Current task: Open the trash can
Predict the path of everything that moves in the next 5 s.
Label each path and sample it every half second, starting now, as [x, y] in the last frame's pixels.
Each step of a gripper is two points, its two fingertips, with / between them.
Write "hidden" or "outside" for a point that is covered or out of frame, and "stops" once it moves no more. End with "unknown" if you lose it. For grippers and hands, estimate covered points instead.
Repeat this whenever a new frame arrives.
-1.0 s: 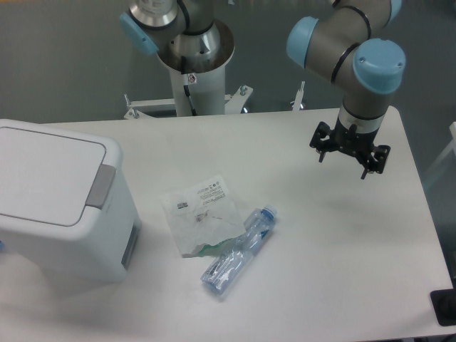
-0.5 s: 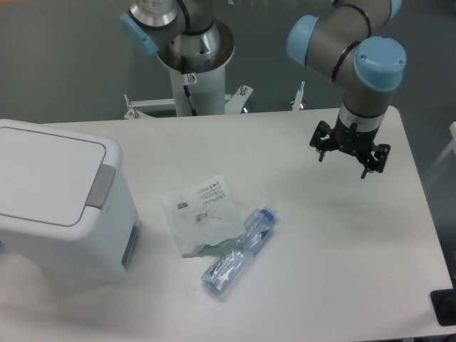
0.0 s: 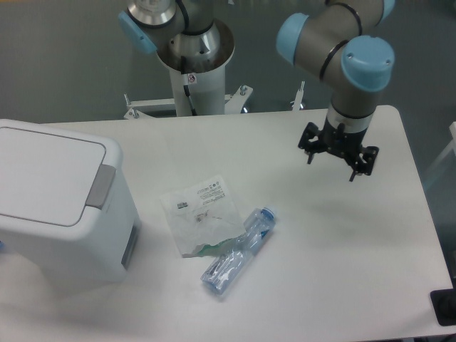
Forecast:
white trash can lid: [41, 175] [41, 175] [41, 175] [41, 175] [41, 175] [41, 175] [41, 175] [41, 175] [33, 167] [3, 137] [3, 137]
gripper: [353, 177]/[315, 161] [319, 189]/[278, 177] [281, 203]/[237, 192] [238, 209]/[190, 204] [180, 210]/[129, 202] [159, 203]/[106, 191] [151, 203]/[99, 191] [152, 204]/[99, 192] [152, 205]/[100, 194] [152, 205]/[100, 193] [180, 204]/[128, 195]

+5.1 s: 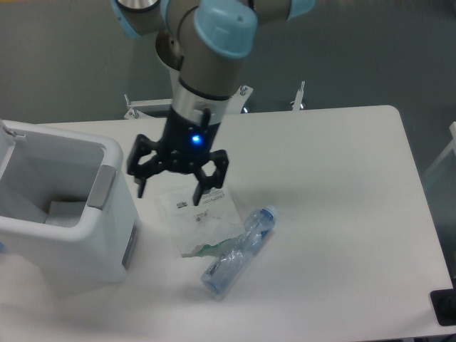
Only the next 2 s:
gripper: [195, 202]/[144, 195] [244, 197]/[197, 196] [289, 180]/[244, 181] [341, 166]/[296, 167] [353, 169]/[310, 159]

